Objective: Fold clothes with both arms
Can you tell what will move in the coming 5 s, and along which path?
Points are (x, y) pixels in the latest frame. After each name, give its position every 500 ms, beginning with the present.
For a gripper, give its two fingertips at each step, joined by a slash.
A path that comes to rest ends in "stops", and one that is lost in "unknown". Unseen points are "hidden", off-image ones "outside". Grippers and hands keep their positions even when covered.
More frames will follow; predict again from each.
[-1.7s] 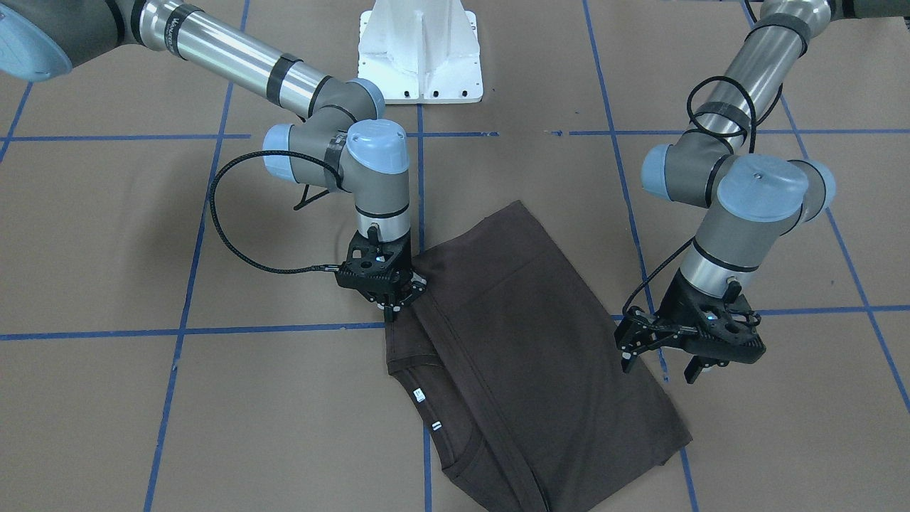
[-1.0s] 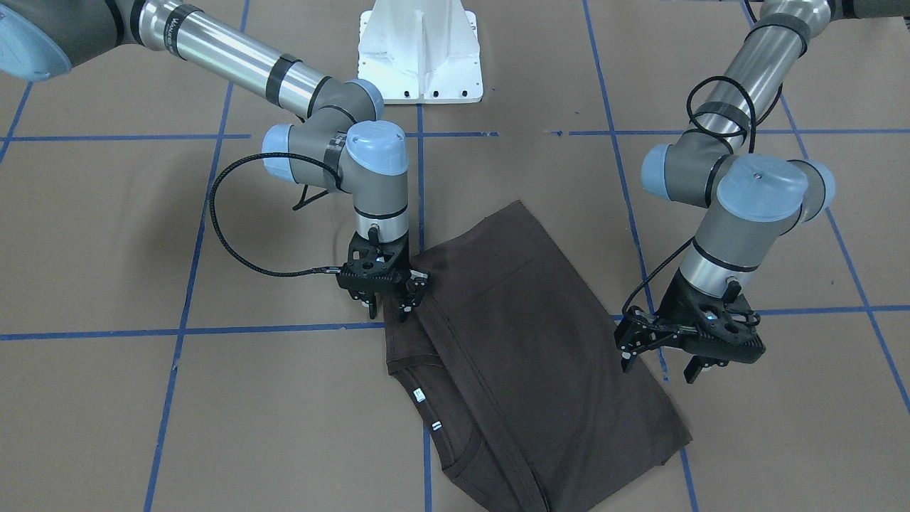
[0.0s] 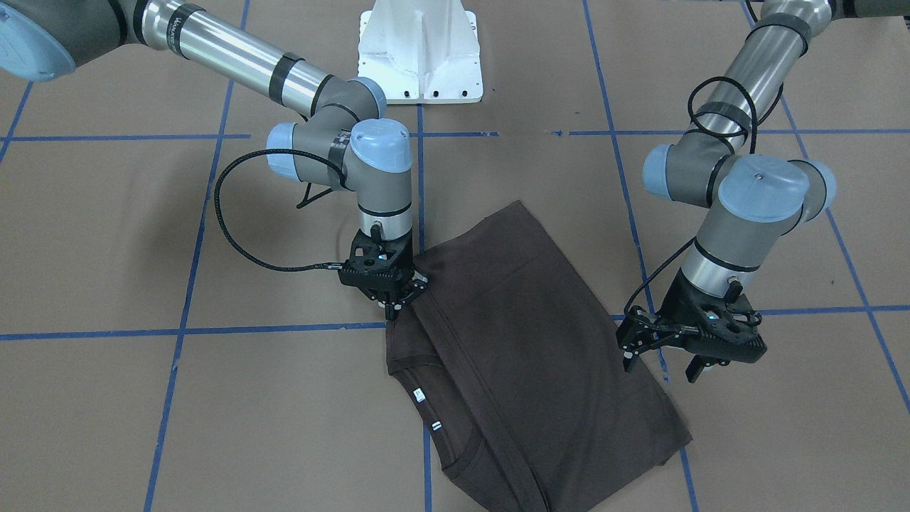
dark brown T-shirt: (525, 368) (496, 355) (468, 334) (438, 301) stops
robot's left gripper: (686, 377)/(628, 367) (686, 377)/(628, 367) (680, 375)/(623, 364) (671, 369)/(614, 358) (667, 332)/(614, 322) (664, 286)/(615, 276) stops
robot's right gripper: (392, 317)/(391, 317) (383, 311)/(382, 311) (350, 242)/(350, 242) (348, 204)/(347, 204) (368, 178)/(336, 180) (387, 172)/(342, 178) (394, 166)/(355, 175) (386, 169)/(363, 174) (375, 174)/(373, 174) (375, 173)/(374, 174) (354, 171)/(351, 171)

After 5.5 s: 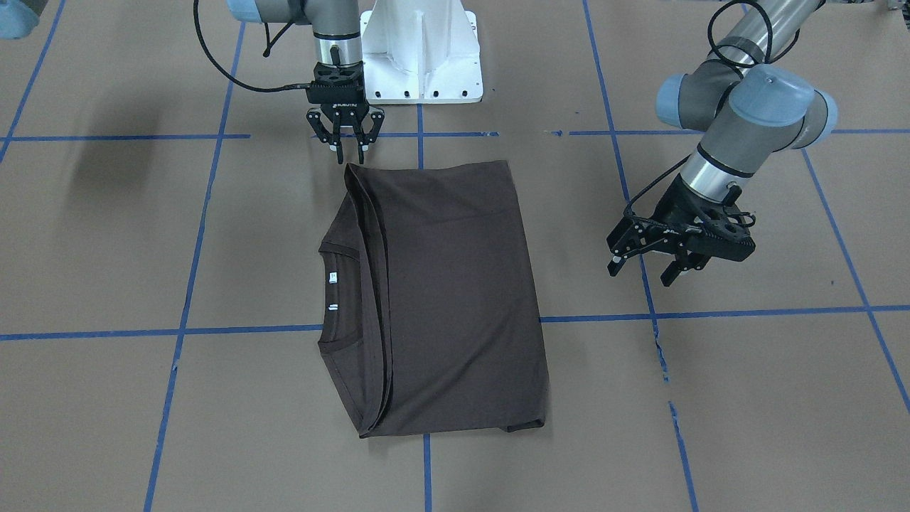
robot's left gripper: (661, 283)/(612, 274) (661, 283)/(612, 274) (660, 283)/(612, 273) (660, 282)/(611, 273) (659, 282)/(611, 272) (658, 282)/(610, 272) (657, 281)/(609, 271) (615, 256)/(569, 246) (550, 205)/(510, 199) (510, 177)/(494, 177) (511, 170)/(495, 171)
robot's right gripper: (360, 164)/(343, 164) (360, 165)/(339, 165) (377, 181)/(330, 185) (380, 198)/(332, 203) (372, 200)/(325, 205) (351, 207)/(303, 210) (320, 223)/(269, 224) (366, 218)/(314, 224) (372, 214)/(323, 222) stops

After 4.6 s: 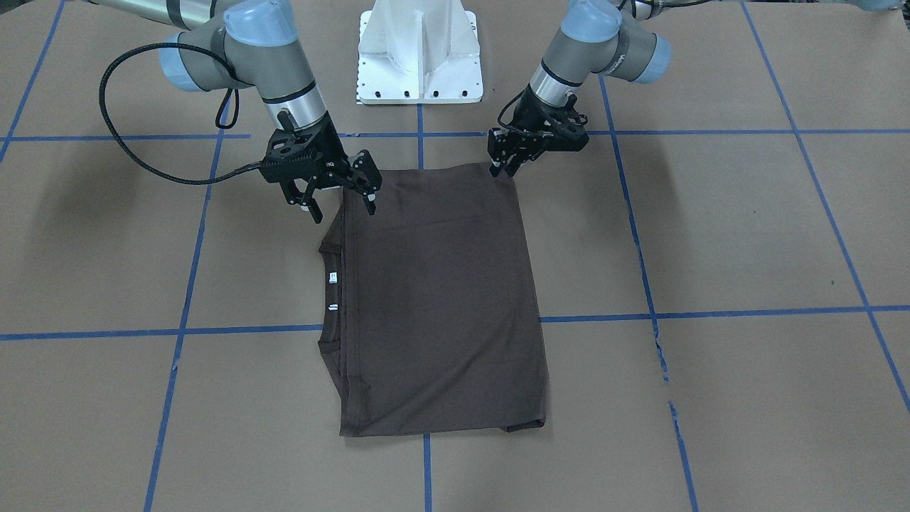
robot's right gripper: (371, 214)/(322, 221) (371, 214)/(322, 222) (370, 215)/(321, 223) (369, 216)/(320, 223) (368, 216)/(319, 223) (367, 216)/(319, 221) (367, 202)/(334, 194) (369, 192)/(340, 184) stops

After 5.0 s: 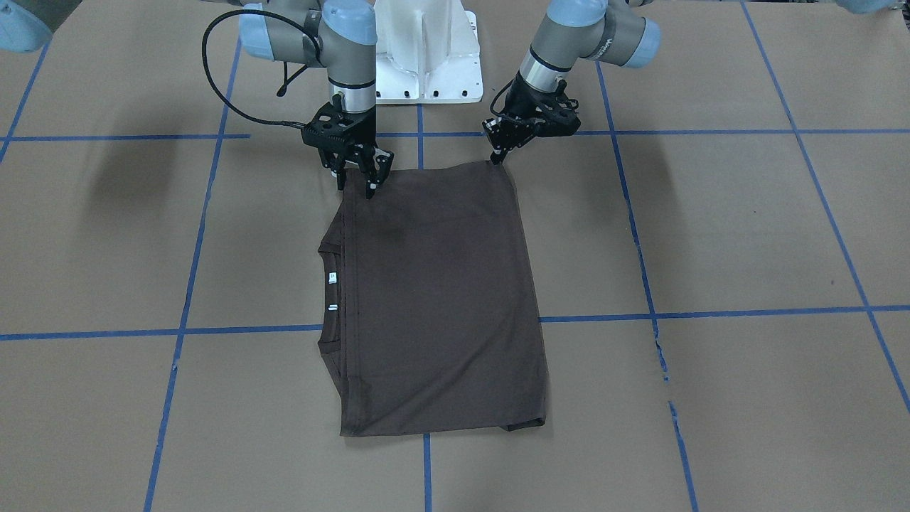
dark brown T-shirt: (435, 300) (435, 300) (435, 300) (435, 299) (435, 299) (437, 287) (436, 252) (434, 240) (431, 244) (429, 249) (427, 263)
robot's left gripper: (496, 163)/(495, 163) (494, 162)/(494, 162) (493, 161)/(493, 161) (493, 161)/(493, 161) (494, 161)/(493, 162) (489, 146)/(488, 146) (487, 90)/(486, 90) (485, 75)/(484, 75) (498, 120)/(497, 120) (512, 187)/(511, 187) (516, 238)/(515, 238)
robot's right gripper: (369, 197)/(344, 189) (372, 199)/(347, 191) (374, 200)/(349, 192) (372, 198)/(353, 192) (363, 196)/(361, 195) (368, 186)/(366, 186) (366, 129)/(364, 129) (360, 123)/(357, 123) (359, 162)/(356, 161) (362, 202)/(359, 201) (368, 254)/(366, 253)

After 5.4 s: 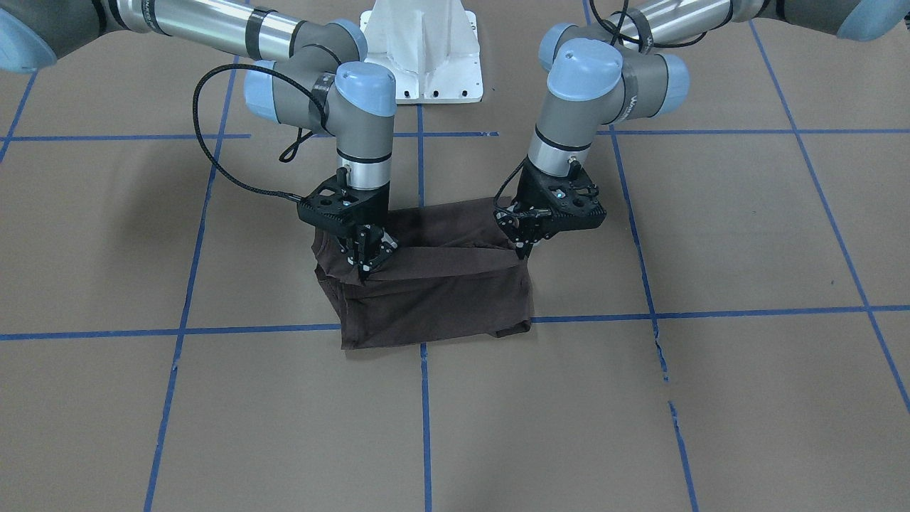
robot's left gripper: (523, 256)/(522, 256) (522, 258)/(521, 259) (545, 264)/(518, 264) (565, 265)/(512, 262) (567, 265)/(514, 262) (568, 265)/(515, 262) (565, 266)/(513, 264) (551, 285)/(503, 287) (559, 299)/(511, 303) (592, 331)/(543, 336) (615, 345)/(563, 348)
robot's right gripper: (362, 279)/(359, 277) (358, 285)/(354, 283) (397, 273)/(356, 265) (418, 249)/(368, 247) (400, 273)/(350, 270) (350, 337)/(297, 328) (322, 389)/(263, 379) (342, 367)/(282, 363) (344, 359)/(284, 356) stops

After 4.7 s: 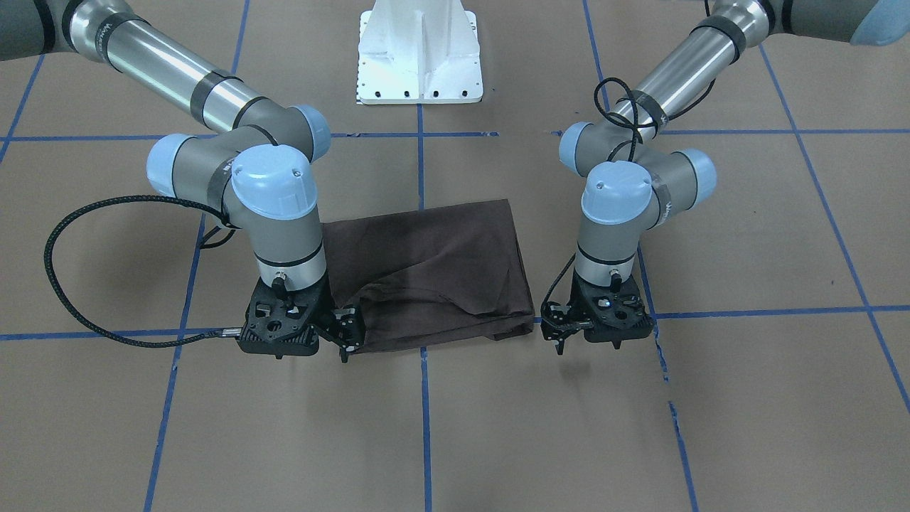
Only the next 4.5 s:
robot's left gripper: (611, 344)/(560, 349) (612, 327)/(558, 328) (671, 256)/(612, 249) (857, 226)/(788, 210) outside/(906, 185) outside outside/(906, 143) outside/(903, 143) outside outside
robot's right gripper: (343, 358)/(284, 355) (343, 341)/(284, 340) (244, 283)/(179, 289) (27, 246)/outside outside outside stops

